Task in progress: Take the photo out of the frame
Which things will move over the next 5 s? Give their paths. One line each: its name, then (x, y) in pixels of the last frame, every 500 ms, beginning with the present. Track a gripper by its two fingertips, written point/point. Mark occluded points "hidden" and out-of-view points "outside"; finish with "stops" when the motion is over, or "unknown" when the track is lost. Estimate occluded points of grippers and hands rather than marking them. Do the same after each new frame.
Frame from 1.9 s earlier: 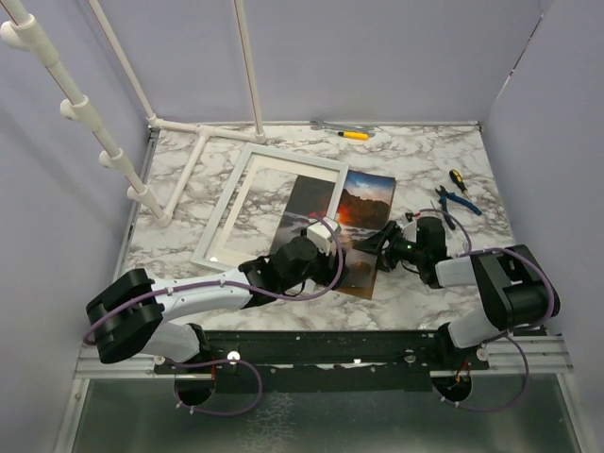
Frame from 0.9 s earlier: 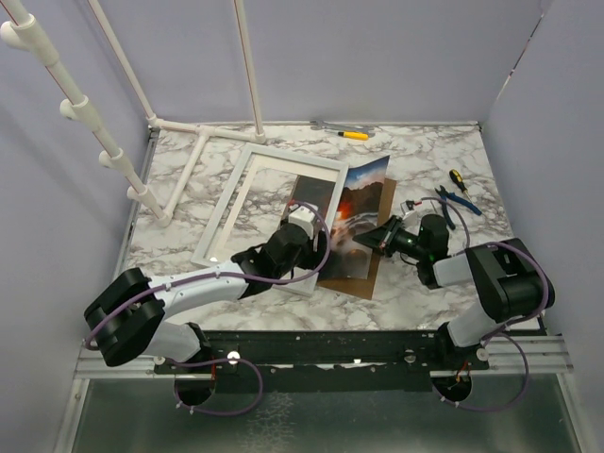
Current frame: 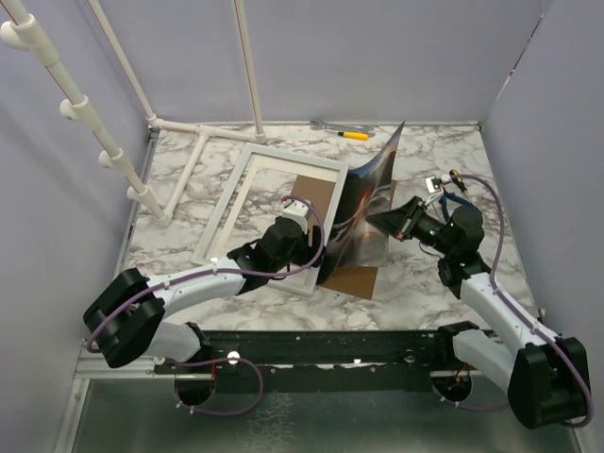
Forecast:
sunset landscape photo: (361, 208) (387, 184) (400, 202) (429, 206) (437, 221) (441, 226) stops
robot's left gripper: (302, 242)/(324, 248) (290, 234)/(312, 236) (289, 230)/(311, 232) (297, 231)/(319, 234) (298, 232)/(320, 234) (286, 228)/(310, 228) (248, 204)/(272, 198) (223, 195)/(249, 186) (217, 189)/(243, 182) (220, 198)/(246, 192) (225, 196)/(246, 192)
robot's right gripper: (368, 216)/(368, 216) (395, 184)/(395, 184) (428, 204)/(428, 204) (462, 202)/(462, 202) (461, 199)/(490, 206) (435, 194)/(466, 204) (384, 210)/(407, 226) (361, 223)/(381, 240) (363, 237)/(383, 255) (361, 246)/(382, 264) (361, 247)/(382, 265)

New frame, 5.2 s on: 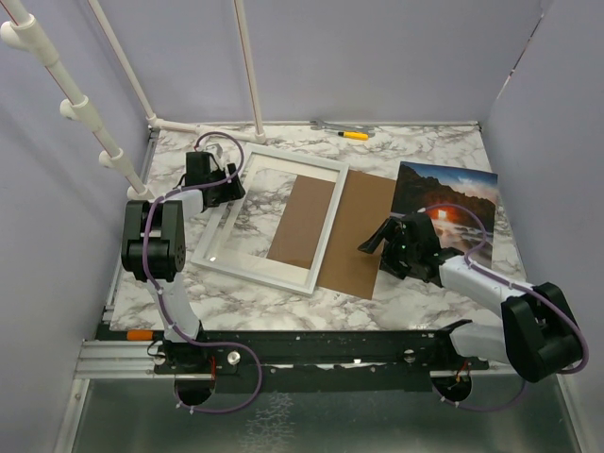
white picture frame: (275, 216) (278, 215) (283, 215) (294, 215) (305, 214) (310, 215) (310, 215) (310, 215) (311, 217) stops
cream mat board: (281, 216) (281, 216) (285, 215) (295, 215) (306, 214) (309, 214) (309, 214) (309, 214) stops
robot's left gripper: (225, 196)/(244, 192) (228, 195)/(246, 191) (233, 196)/(251, 192) (244, 195)/(261, 191) (255, 194)/(271, 191) (259, 194)/(276, 191) (253, 194)/(277, 190) (255, 195)/(272, 192) (263, 194)/(280, 192) (262, 197)/(283, 193) (239, 219)/(266, 213)
robot's right gripper: (361, 247)/(382, 265) (359, 245)/(379, 262) (356, 243)/(378, 258) (353, 238)/(375, 253) (360, 231)/(381, 247) (363, 225)/(384, 241) (363, 224)/(384, 240) (361, 219)/(380, 234) (356, 216)/(376, 230) (355, 215)/(376, 230) (357, 226)/(379, 241)

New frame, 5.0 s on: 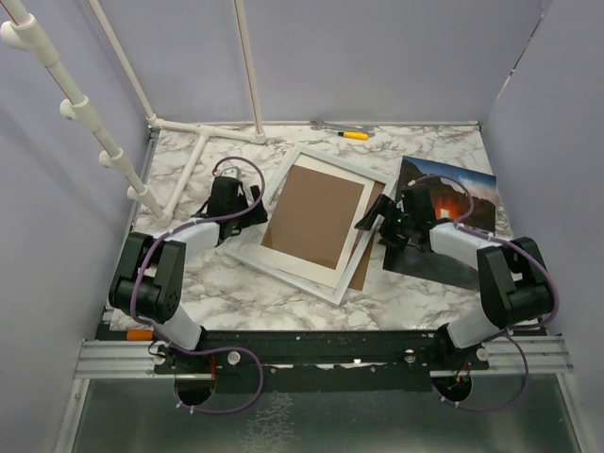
robot's left gripper: (239, 219)/(266, 213) (241, 228)/(266, 222) (246, 228)/(269, 222) (249, 234)/(270, 230) (248, 232)/(267, 230) (247, 230)/(257, 229) (247, 233)/(255, 232) (251, 235)/(259, 234) (247, 234)/(265, 231) (244, 233)/(267, 229) (260, 227)/(274, 224)
robot's right gripper: (357, 227)/(378, 241) (348, 237)/(370, 250) (350, 237)/(372, 250) (356, 241)/(378, 252) (358, 239)/(373, 245) (366, 242)/(370, 244) (368, 238)/(370, 239) (372, 233)/(375, 234) stops

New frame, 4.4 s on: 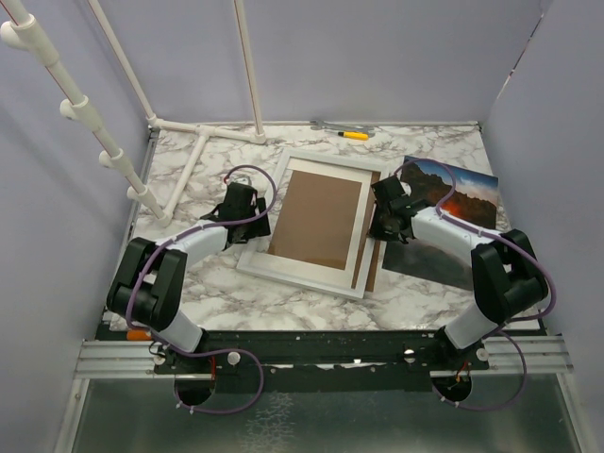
white picture frame: (319, 220) (324, 221) (329, 221) (334, 222) (332, 222) (330, 221) (329, 221) (325, 216) stops
robot's left gripper: (242, 232)/(266, 228) (258, 227)/(272, 224) (268, 228)/(280, 225) (272, 229)/(287, 226) (257, 236)/(282, 231) (250, 232)/(276, 227) (246, 229)/(272, 223) (240, 228)/(265, 220) (238, 227)/(263, 218) (242, 232)/(266, 223) (252, 222)/(272, 215)
robot's right gripper: (372, 235)/(375, 236) (373, 235)/(376, 236) (384, 234)/(387, 234) (381, 233)/(392, 237) (372, 237)/(389, 243) (367, 237)/(385, 244) (365, 235)/(386, 243) (363, 230)/(383, 237) (359, 213)/(379, 220) (359, 202)/(385, 212) (362, 211)/(387, 222)

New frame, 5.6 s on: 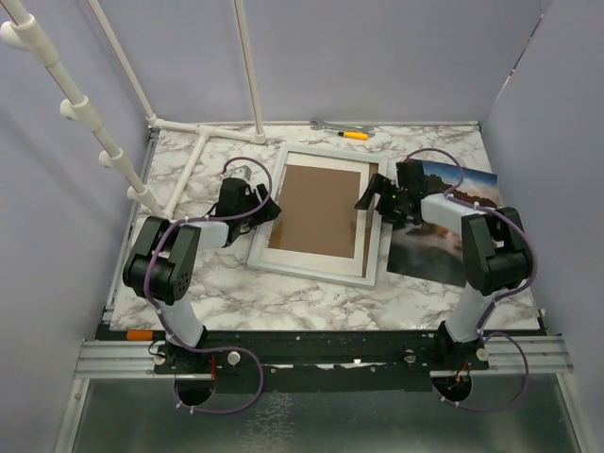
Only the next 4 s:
robot's left gripper: (264, 215)/(280, 210) (265, 214)/(286, 208) (244, 212)/(270, 205) (226, 211)/(252, 204) (207, 206)/(236, 196) (194, 210)/(225, 200) (184, 211)/(215, 201) (190, 216)/(220, 212) (190, 213)/(220, 209)
robot's right gripper: (356, 207)/(379, 219) (360, 207)/(383, 219) (376, 198)/(401, 208) (408, 199)/(435, 205) (422, 195)/(456, 201) (428, 212)/(459, 218) (421, 205)/(453, 209) stops

